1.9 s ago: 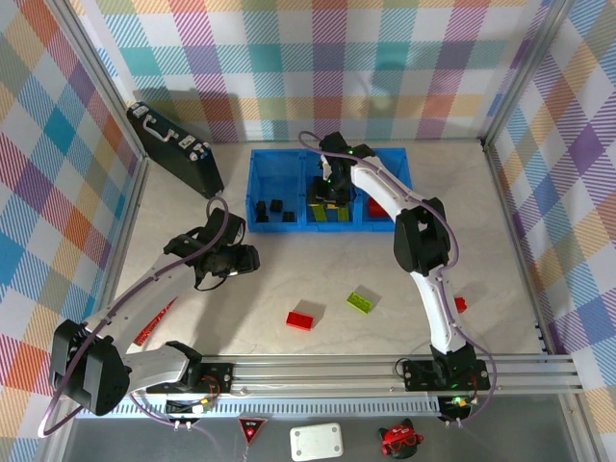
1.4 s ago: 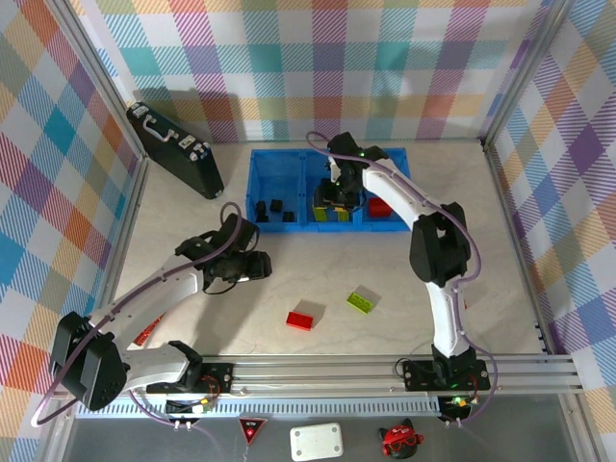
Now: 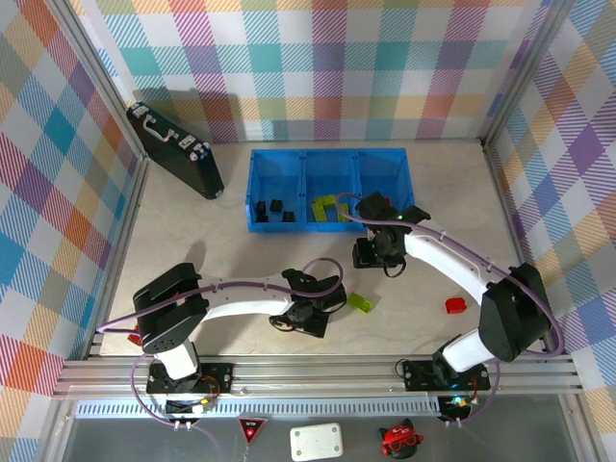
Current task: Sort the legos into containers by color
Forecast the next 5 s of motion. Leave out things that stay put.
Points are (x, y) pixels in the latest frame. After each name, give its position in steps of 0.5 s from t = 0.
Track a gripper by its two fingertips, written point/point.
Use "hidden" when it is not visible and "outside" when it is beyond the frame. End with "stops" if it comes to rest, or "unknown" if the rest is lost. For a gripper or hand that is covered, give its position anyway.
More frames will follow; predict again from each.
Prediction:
red lego brick: hidden hidden hidden (317, 284) (324, 283) (334, 278) (339, 275) (347, 265) (367, 243) (379, 226) (387, 213)
robot's left gripper: (287, 320)/(315, 328) (289, 320)/(311, 326) (291, 300)/(312, 307) (302, 275)/(318, 290) (315, 273)/(328, 292) (324, 265)/(338, 284) (326, 262)/(340, 281) (325, 258)/(342, 280) (315, 261)/(335, 280) (310, 271)/(332, 285) (306, 273)/(328, 286)
robot's right gripper: (360, 263)/(376, 262) (362, 262)/(378, 261) (351, 264)/(366, 264) (331, 266)/(346, 268) (325, 268)/(337, 273) (327, 271)/(336, 275) (332, 270)/(337, 272) (335, 266)/(340, 268) (360, 246)/(367, 247) (382, 209)/(390, 208) (390, 198)/(398, 196)

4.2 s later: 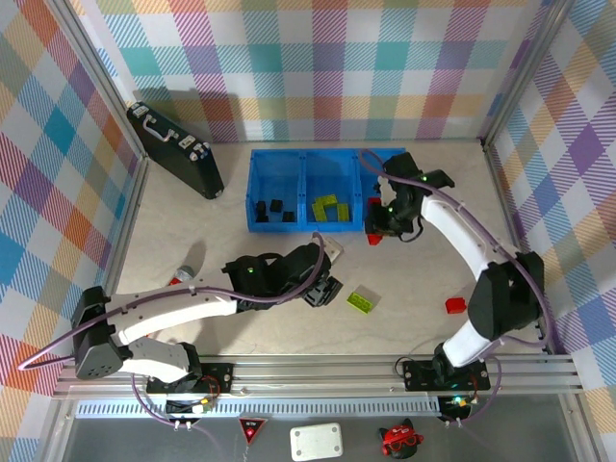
red lego brick: (374, 234) (382, 221) (390, 207) (394, 202) (396, 202) (398, 200) stops
robot's left gripper: (313, 264)/(334, 282) (309, 271)/(331, 285) (303, 272)/(326, 286) (298, 271)/(321, 285) (297, 269)/(320, 283) (297, 269)/(320, 283) (301, 271)/(324, 284) (325, 275)/(353, 289) (335, 293)/(363, 306) (343, 298)/(372, 311) (347, 294)/(375, 311)
robot's right gripper: (370, 232)/(378, 233) (388, 201)/(395, 200) (391, 200)/(399, 198) (391, 201)/(402, 198) (392, 200)/(405, 197) (393, 198)/(408, 194) (397, 190)/(413, 187) (408, 208)/(424, 207) (420, 213)/(437, 215) stops

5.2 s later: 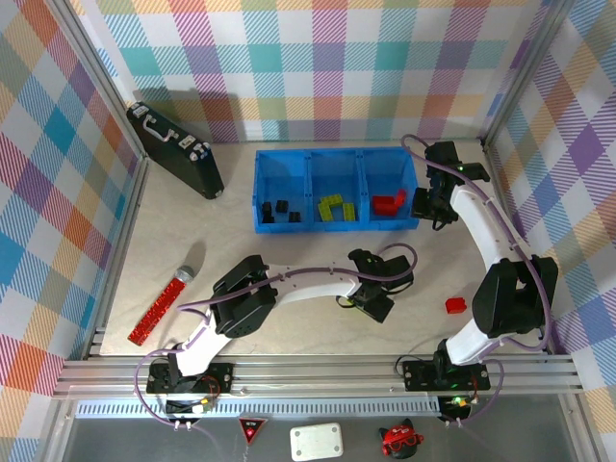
blue three-compartment bin: (336, 190) (336, 190) (336, 190) (336, 190) (336, 190) (336, 189) (337, 189) (336, 189) (317, 209) (297, 231) (295, 232)
red lego brick: (399, 197) (399, 197) (399, 197) (399, 197) (399, 197) (400, 197) (400, 197) (399, 197) (382, 207) (359, 215) (353, 216)
lime green lego brick: (360, 302) (360, 302) (360, 302) hidden hidden hidden (334, 212) (336, 214) (317, 218) (293, 217) (289, 217)
lime green lego brick: (325, 212) (325, 212) (325, 212) (325, 212) hidden hidden (325, 212) (324, 213) (309, 225) (293, 234) (289, 232)
lime green lego brick: (348, 212) (348, 212) (348, 212) (348, 212) hidden hidden (349, 212) (349, 212) (331, 221) (308, 231) (304, 232)
robot's left gripper: (348, 292)/(375, 309) (347, 294)/(371, 309) (348, 294)/(368, 306) (342, 285)/(362, 295) (335, 232)/(356, 239) (334, 207)/(355, 206) (332, 208)/(352, 202) (328, 208)/(352, 202) (310, 205)/(338, 200) (290, 205)/(315, 200) (263, 201)/(294, 196)
robot's right gripper: (420, 214)/(437, 216) (420, 214)/(437, 216) (421, 214)/(437, 217) (423, 221)/(440, 225) (420, 240)/(436, 245) (417, 243)/(433, 249) (415, 245)/(431, 251) (413, 245)/(431, 252) (405, 232)/(434, 242) (401, 228)/(431, 237) (395, 233)/(426, 240)

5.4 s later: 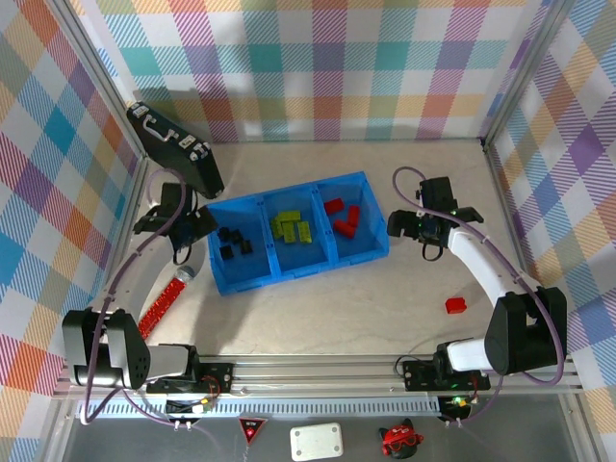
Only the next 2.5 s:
blue three-compartment bin: (295, 232) (312, 224) (326, 217) (326, 214) (320, 213) (319, 213)
red lego brick: (353, 216) (369, 213) (383, 211) (385, 210) (380, 212) (379, 212)
lime green lego brick: (289, 217) (306, 209) (321, 203) (324, 200) (320, 198) (319, 198)
lime green lego brick: (289, 232) (304, 224) (317, 218) (320, 215) (315, 214) (314, 213)
lime green lego brick: (304, 232) (320, 226) (333, 220) (334, 217) (328, 217) (328, 216)
robot's left gripper: (174, 241)/(205, 223) (170, 248)/(199, 230) (206, 224)/(235, 213) (166, 243)/(198, 230) (182, 235)/(212, 226) (194, 228)/(225, 224)
robot's right gripper: (395, 227)/(427, 233) (413, 229)/(447, 236) (430, 230)/(464, 239) (432, 234)/(464, 245) (413, 228)/(444, 231) (412, 218)/(443, 220)

